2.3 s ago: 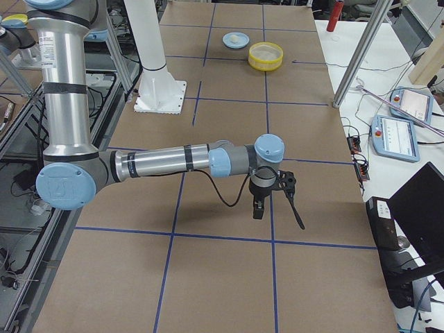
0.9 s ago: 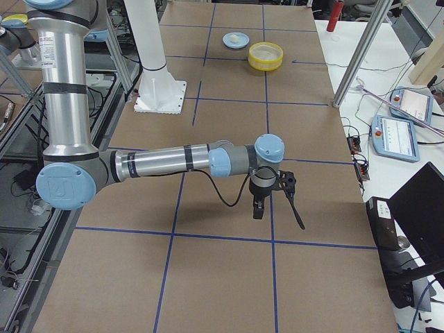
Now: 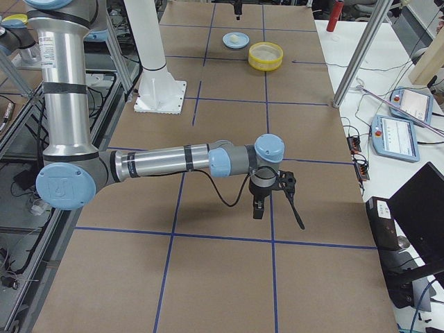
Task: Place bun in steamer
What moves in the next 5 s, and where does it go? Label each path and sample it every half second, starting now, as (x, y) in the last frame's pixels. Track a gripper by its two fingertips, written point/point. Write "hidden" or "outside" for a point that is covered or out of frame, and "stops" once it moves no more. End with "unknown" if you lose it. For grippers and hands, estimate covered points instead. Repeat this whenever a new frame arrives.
robot's left gripper: (241, 18)/(238, 23) (237, 28)/(236, 33) (239, 34)/(236, 40) (237, 38)/(234, 43) (235, 39)/(232, 44) stops

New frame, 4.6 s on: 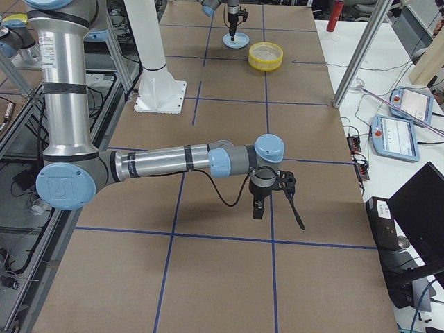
white bun: (234, 39) (237, 33) (240, 28) (247, 23) (260, 21) (262, 31) (262, 42) (263, 53) stops
robot's left gripper: (233, 42)/(233, 44) (233, 41)/(232, 43) (232, 34)/(231, 36) (250, 23)/(249, 26) (260, 23)/(259, 25) (263, 40)/(263, 42) (265, 48)/(264, 50) (262, 56)/(262, 58) (261, 57)/(261, 60) (261, 55)/(261, 60) (262, 52)/(262, 59)

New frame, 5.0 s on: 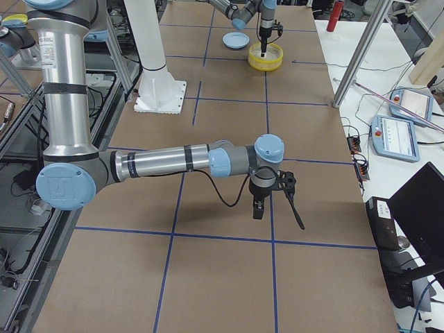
robot's left gripper: (262, 52)/(262, 59) (270, 32)/(270, 38) (276, 4)/(273, 11) outside/(265, 1) outside outside/(245, 1) stops

